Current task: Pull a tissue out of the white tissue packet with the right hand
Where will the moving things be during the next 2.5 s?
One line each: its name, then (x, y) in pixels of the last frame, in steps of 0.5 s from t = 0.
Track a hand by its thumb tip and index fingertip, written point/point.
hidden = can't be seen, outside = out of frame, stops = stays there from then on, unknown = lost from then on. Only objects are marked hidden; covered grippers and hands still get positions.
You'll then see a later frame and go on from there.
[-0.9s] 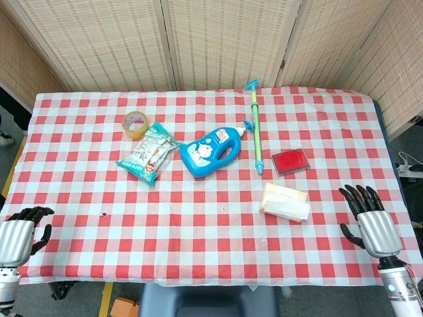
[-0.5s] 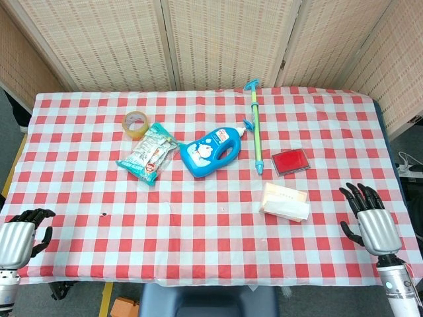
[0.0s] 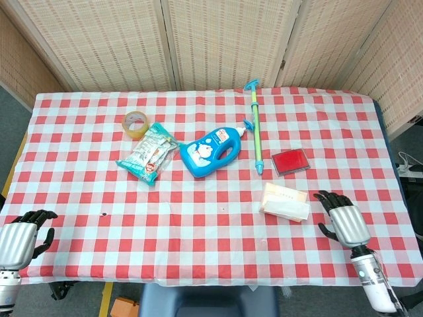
white tissue sheet: (288, 207) (288, 207) (288, 207) (289, 206) (305, 199) (335, 203)
right robot hand: (320, 224)/(314, 195) (298, 216)/(291, 193) (295, 213)/(291, 197) (296, 203)/(295, 194) (322, 191)/(320, 183) (358, 196)/(355, 188)

